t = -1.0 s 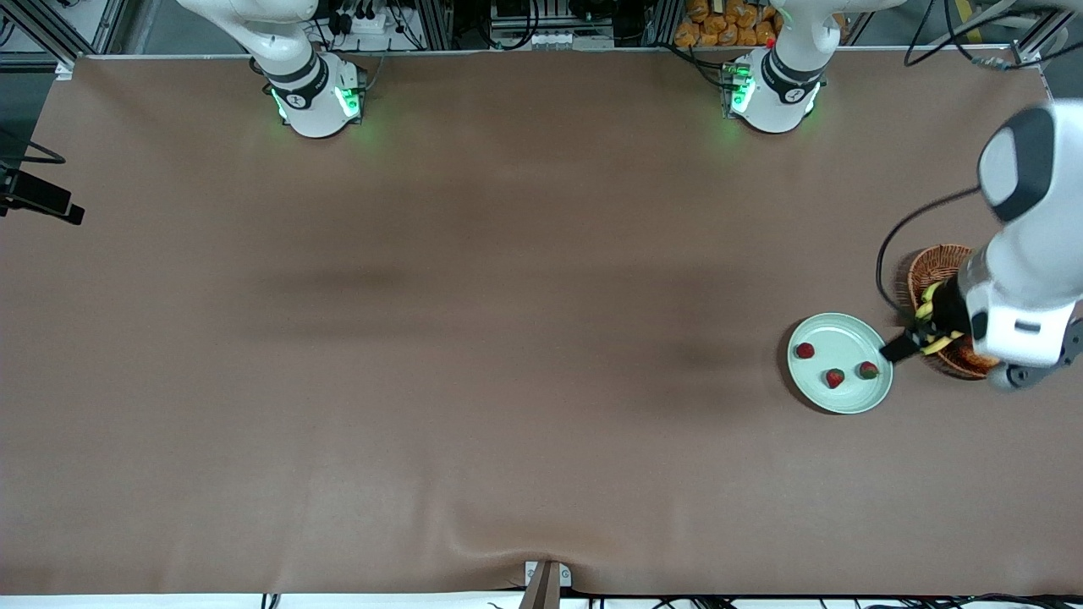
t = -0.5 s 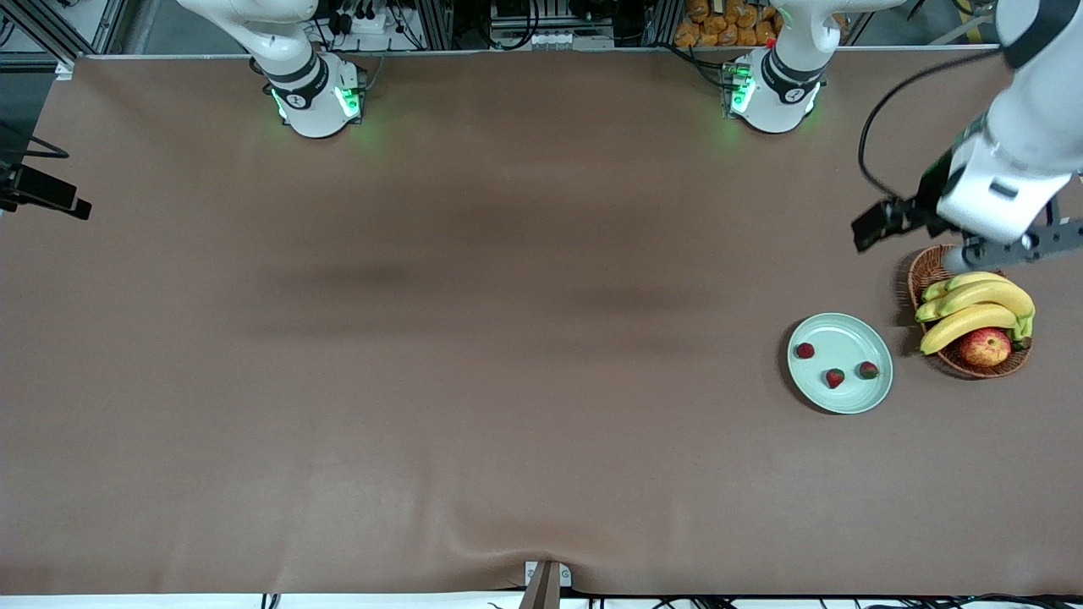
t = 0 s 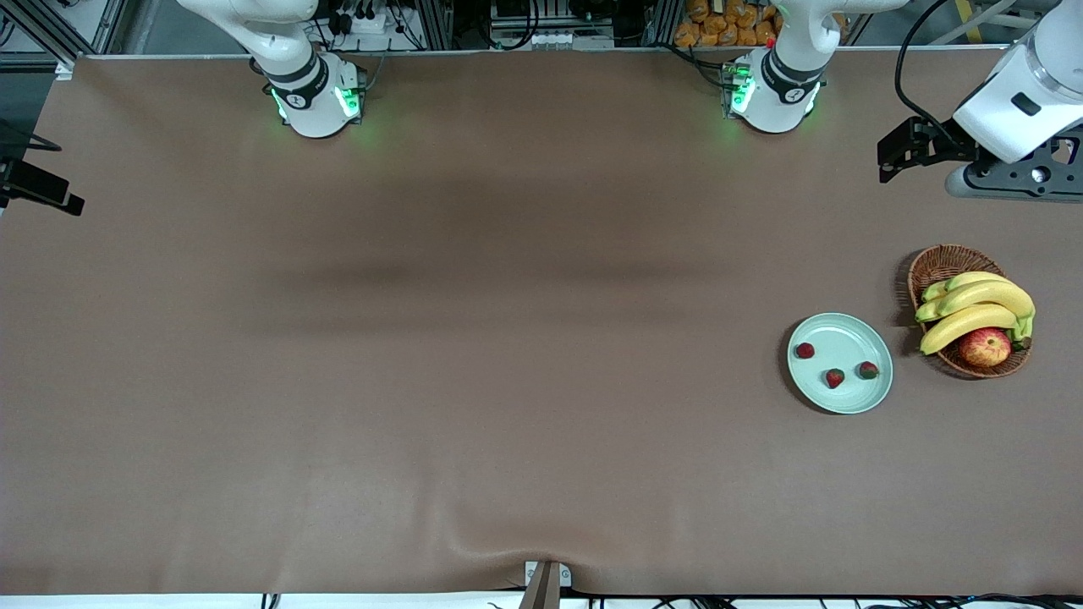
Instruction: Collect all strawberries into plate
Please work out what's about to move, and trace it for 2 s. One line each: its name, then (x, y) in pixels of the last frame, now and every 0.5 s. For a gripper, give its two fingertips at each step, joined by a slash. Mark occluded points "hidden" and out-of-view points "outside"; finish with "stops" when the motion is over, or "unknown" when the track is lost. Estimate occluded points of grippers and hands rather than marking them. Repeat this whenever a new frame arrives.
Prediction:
robot's left gripper: (883, 179)/(957, 184) (868, 195)/(940, 203) (864, 211)/(936, 217) stops

